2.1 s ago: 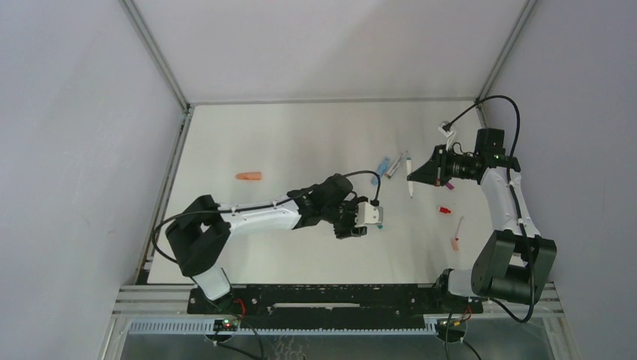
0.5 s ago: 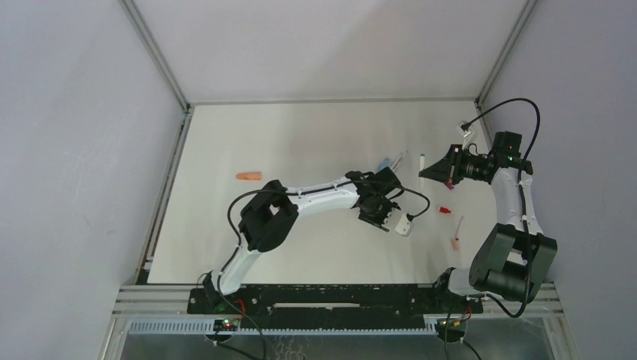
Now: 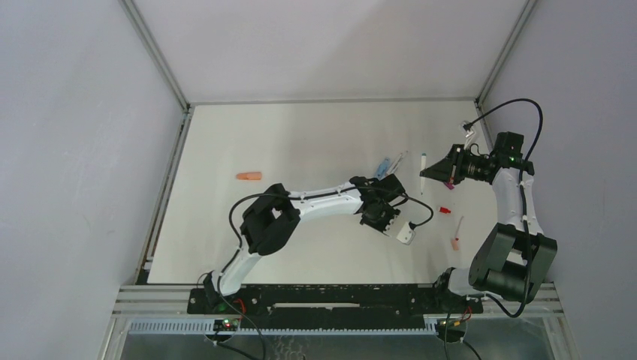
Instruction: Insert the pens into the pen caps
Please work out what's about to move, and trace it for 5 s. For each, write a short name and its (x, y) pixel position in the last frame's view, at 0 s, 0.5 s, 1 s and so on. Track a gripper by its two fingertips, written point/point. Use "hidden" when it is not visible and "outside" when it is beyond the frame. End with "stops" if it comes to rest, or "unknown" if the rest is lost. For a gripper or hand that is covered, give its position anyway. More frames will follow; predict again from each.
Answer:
white pen with teal tip: (422, 173) (423, 173) (418, 175) (418, 175) (418, 176) (416, 177) (406, 181) (400, 182) (397, 181) (393, 185) (376, 206)
robot's left gripper: (379, 224)/(379, 225) (366, 234)/(366, 234) (349, 239)/(349, 239) (346, 235)/(349, 237) (347, 235)/(350, 237) (348, 235)/(349, 236) (332, 231)/(341, 237) (369, 198)/(381, 206) (392, 198)/(403, 201) (400, 194)/(401, 194) (384, 206)/(385, 207)
robot's right gripper: (423, 172)/(423, 172) (424, 172)/(424, 172) (419, 174)/(419, 174) (418, 175)/(418, 175) (419, 175)/(419, 175) (417, 176)/(417, 176) (405, 181)/(405, 181) (398, 181)/(398, 181) (396, 180)/(396, 180) (396, 179)/(396, 179) (401, 184)/(403, 180)

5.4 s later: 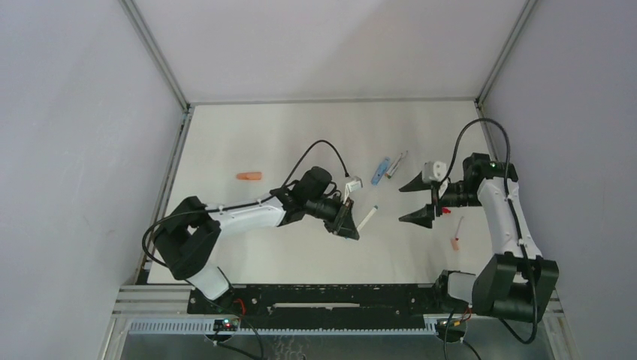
white pen with teal tip: (364, 222) hidden hidden hidden hidden (386, 207) stops
robot's left gripper: (357, 236)/(358, 236) (362, 238)/(362, 238) (360, 245)/(361, 245) (360, 240)/(362, 243) (324, 199)/(333, 221) (323, 206)/(338, 227) (339, 220)/(349, 241) (345, 228)/(351, 240) (351, 231)/(353, 234) (347, 231)/(348, 233) (343, 232)/(343, 233)
robot's right gripper: (400, 218)/(400, 191) (382, 232)/(374, 213) (377, 236)/(370, 227) (375, 232)/(373, 229) (385, 222)/(385, 219) (389, 215)/(390, 212) stops

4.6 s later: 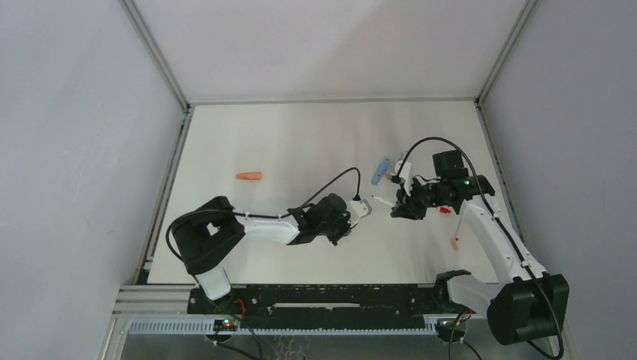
white pen with teal tip: (388, 203) (389, 209) (382, 225) (373, 234) (371, 232) (370, 234) (369, 236) stops
robot's right gripper: (392, 212)/(393, 209) (392, 214)/(393, 211) (383, 229)/(383, 225) (377, 231)/(376, 227) (375, 230)/(374, 226) (374, 232)/(373, 228) (373, 235)/(372, 231) (374, 234)/(373, 231) (375, 234)/(374, 230) (374, 236)/(373, 233) (372, 238)/(371, 234)

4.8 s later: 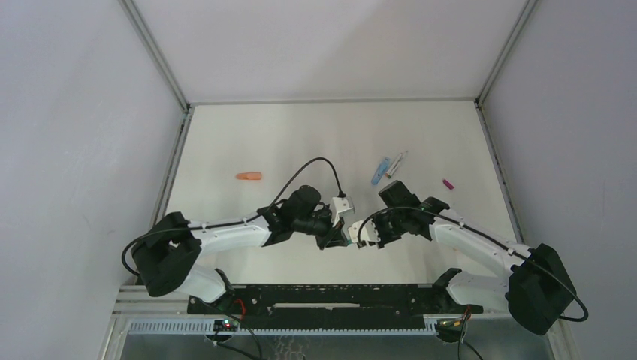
white pen with teal tip: (365, 239) hidden (373, 236) (367, 232) (375, 206) (378, 184) stops
teal pen cap: (346, 241) hidden (355, 238) (352, 232) (361, 202) (366, 175) stops
robot's left gripper: (347, 242)/(348, 243) (351, 245)/(351, 246) (357, 236)/(358, 238) (348, 198)/(356, 214) (327, 180)/(338, 199) (338, 168)/(347, 171) (356, 167)/(362, 167) (361, 167)/(367, 166) stops
robot's right gripper: (373, 237)/(371, 234) (371, 240)/(370, 237) (375, 239)/(374, 235) (372, 235)/(371, 231) (378, 211)/(378, 207) (377, 198)/(377, 195) stops

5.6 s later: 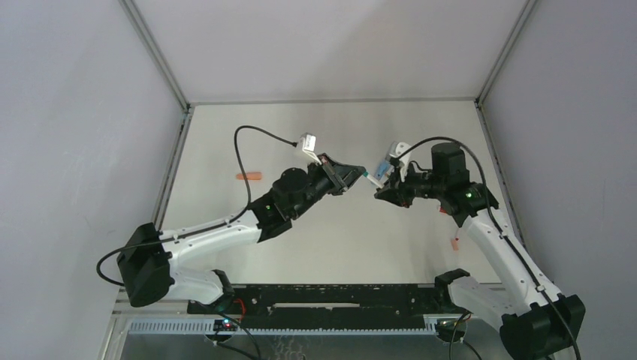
white pen with teal tip: (377, 183) (379, 182) (388, 179) (391, 180) (395, 181) (397, 182) hidden hidden (378, 190) (371, 197) (362, 197)
teal pen cap: (364, 173) (368, 173) (380, 166) (384, 168) (388, 169) (391, 170) hidden hidden (372, 177) (364, 184) (354, 185)
robot's left gripper: (364, 171)/(364, 171) (370, 175)/(370, 175) (382, 164)/(382, 164) (386, 166)/(386, 166) (393, 170)/(393, 170) (397, 174)/(397, 174) (397, 185)/(397, 185) (378, 213)/(389, 210) (332, 205)/(347, 228) (347, 193)/(356, 221) (366, 188)/(369, 201)
robot's right gripper: (374, 194)/(375, 191) (383, 197)/(385, 194) (381, 193)/(383, 191) (390, 189)/(393, 187) (394, 194)/(396, 192) (397, 196)/(400, 194) (401, 205)/(403, 202) (379, 186)/(381, 183) (371, 200)/(371, 197) (363, 213)/(362, 210) (360, 219)/(359, 215)

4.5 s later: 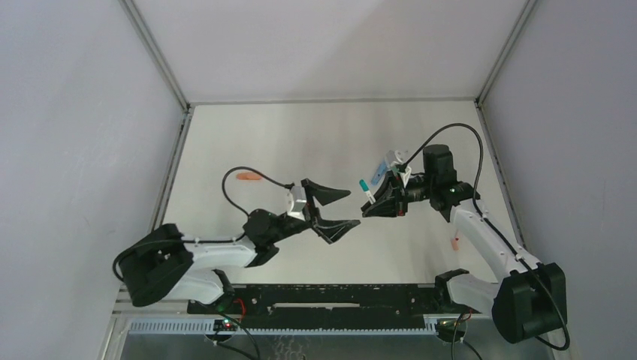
white pen with teal tip: (370, 198) (361, 197) (349, 195) (301, 204) (267, 196) (249, 190) (250, 192) (250, 190) hidden (250, 190) (250, 190)
teal pen cap: (363, 185) (353, 184) (340, 181) (288, 191) (257, 191) hidden hidden hidden hidden (237, 187) hidden
robot's left gripper: (349, 193)/(358, 220) (366, 189)/(369, 200) (367, 195)/(367, 195) (300, 195)/(300, 195) (263, 192)/(263, 192) (238, 195)/(239, 193) (242, 194)/(242, 184) (246, 184)/(250, 173) (256, 183)/(272, 184) (253, 189)/(274, 193) (262, 196)/(285, 201)
robot's right gripper: (363, 214)/(362, 210) (360, 219)/(359, 215) (362, 223)/(358, 208) (371, 211)/(372, 192) (372, 211)/(373, 193) (372, 212)/(373, 193) (372, 212)/(373, 193) (380, 206)/(383, 187) (409, 189)/(419, 173) (427, 190)/(441, 180) (434, 196)/(447, 188)

